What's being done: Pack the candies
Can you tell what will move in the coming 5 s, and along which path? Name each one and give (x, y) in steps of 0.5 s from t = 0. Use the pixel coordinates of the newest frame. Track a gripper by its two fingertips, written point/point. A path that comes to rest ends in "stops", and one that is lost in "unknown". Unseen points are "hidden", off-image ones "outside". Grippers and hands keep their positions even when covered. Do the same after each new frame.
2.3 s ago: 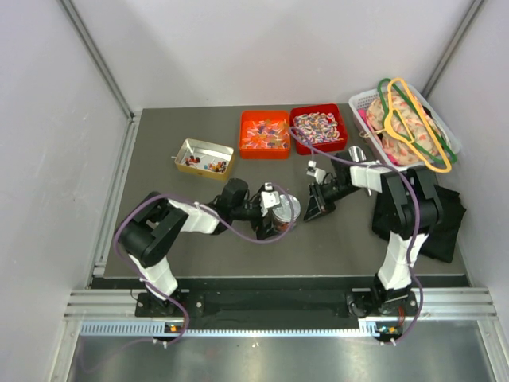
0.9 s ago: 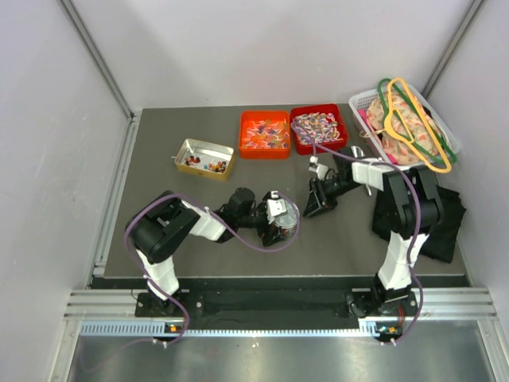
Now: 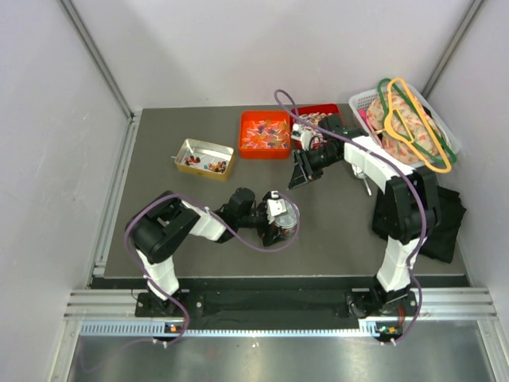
candy jar with silver lid: (285, 220) (285, 220) (285, 220) (285, 220) (285, 220) (286, 220) (287, 220) (288, 218) (289, 216) (286, 211) (277, 198)
robot's left gripper: (281, 214)/(287, 238) (281, 214)/(287, 237) (281, 214)/(287, 237) (281, 214)/(287, 237) (281, 213)/(288, 236) (281, 213)/(288, 236) (281, 212)/(288, 235) (280, 211)/(289, 234) (280, 210)/(290, 232) (278, 208)/(289, 229) (264, 193)/(280, 211)
robot's right gripper: (289, 188)/(293, 187) (291, 201)/(294, 200) (292, 198)/(295, 197) (291, 199)/(294, 198) (290, 203)/(294, 202) (291, 204)/(292, 203) (292, 204)/(293, 203) (294, 204)/(295, 204) (294, 204)/(296, 203) (299, 209)/(300, 208) (306, 233)/(307, 232)

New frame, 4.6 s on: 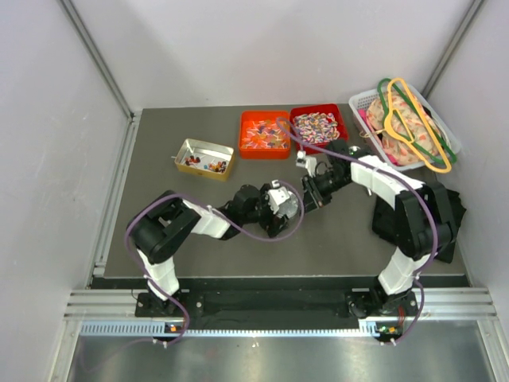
candy jar with silver lid: (285, 210) (274, 194) (282, 204) (289, 215) (290, 216) (291, 215) (293, 215) (294, 216) (295, 218) (298, 219) (301, 220)
robot's left gripper: (275, 204)/(287, 225) (265, 193)/(280, 212) (279, 207)/(287, 229) (282, 213)/(287, 235) (283, 213)/(288, 235) (283, 211)/(289, 233) (283, 211)/(291, 232) (284, 211)/(291, 232) (289, 216)/(295, 237) (293, 215)/(300, 238) (293, 214)/(302, 237)
robot's right gripper: (300, 216)/(301, 215) (308, 229)/(310, 229) (306, 186)/(308, 186) (295, 193)/(297, 193) (290, 195)/(292, 194) (292, 198)/(293, 198) (297, 199)/(298, 198) stops

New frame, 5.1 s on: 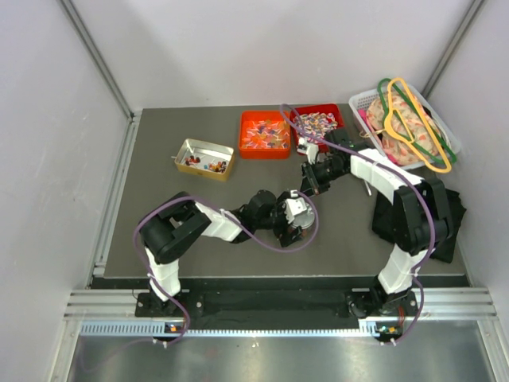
candy jar with silver lid: (301, 220) (303, 220) (305, 219) (305, 218) (305, 216) (306, 212) (307, 207) stops
robot's left gripper: (293, 214)/(302, 237) (293, 214)/(302, 237) (293, 213)/(302, 236) (290, 211)/(301, 233) (290, 210)/(300, 232) (283, 201)/(296, 222) (284, 203)/(297, 224) (292, 210)/(301, 232) (291, 208)/(300, 229) (290, 205)/(300, 227) (292, 200)/(303, 221)
robot's right gripper: (298, 201)/(298, 201) (305, 202)/(306, 201) (307, 204)/(311, 203) (312, 206)/(314, 205) (313, 207)/(316, 205) (315, 217)/(327, 211) (320, 195)/(330, 191) (316, 196)/(319, 194) (309, 189)/(311, 188) (308, 192)/(314, 189) (309, 194)/(315, 192)

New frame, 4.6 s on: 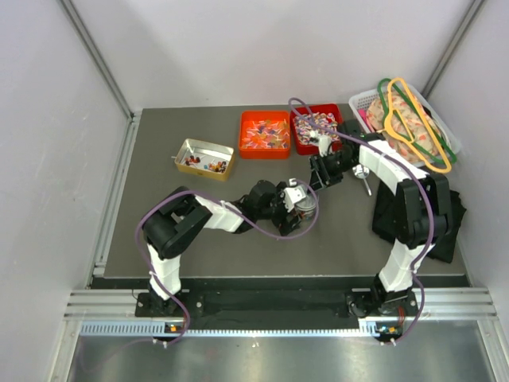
robot's left gripper: (289, 204)/(300, 226) (293, 199)/(304, 221) (295, 199)/(306, 220) stops

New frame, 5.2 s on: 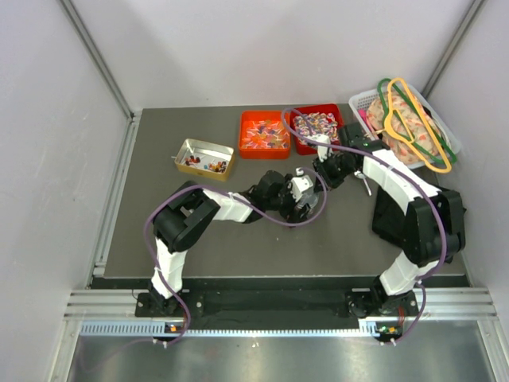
candy jar with silver lid: (305, 201) (299, 192) (298, 192) (300, 198) (301, 200) (301, 200) (302, 199) (304, 199) (304, 199) (302, 200) (297, 203)
robot's left gripper: (295, 197)/(307, 217) (287, 189)/(301, 207) (288, 190)/(301, 209) (290, 198)/(296, 218) (282, 204)/(285, 223) (286, 207)/(292, 227) (287, 201)/(298, 222) (287, 198)/(301, 218) stops
robot's right gripper: (315, 193)/(316, 191) (312, 213)/(319, 209) (313, 196)/(324, 191) (311, 185)/(325, 175) (313, 189)/(326, 172) (312, 190)/(325, 173) (317, 190)/(333, 180) (317, 188)/(333, 182) (309, 186)/(322, 186) (305, 186)/(315, 188) (297, 195)/(307, 196)

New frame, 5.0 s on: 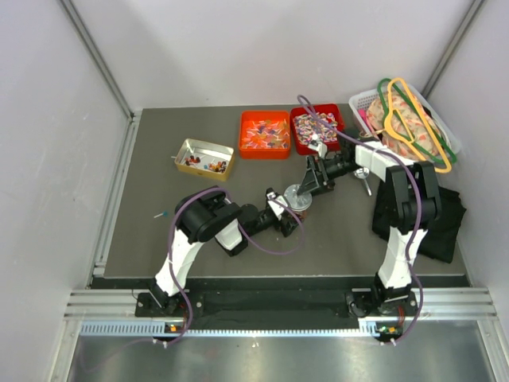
robot's right gripper: (297, 195)/(307, 196) (314, 181)/(328, 175) (316, 175)/(328, 154) (317, 181)/(328, 159) (313, 207)/(319, 185) (304, 208)/(309, 184) (302, 209)/(306, 185) (301, 208)/(305, 187) (300, 207)/(306, 187) (297, 205)/(311, 189) (294, 206)/(313, 189)

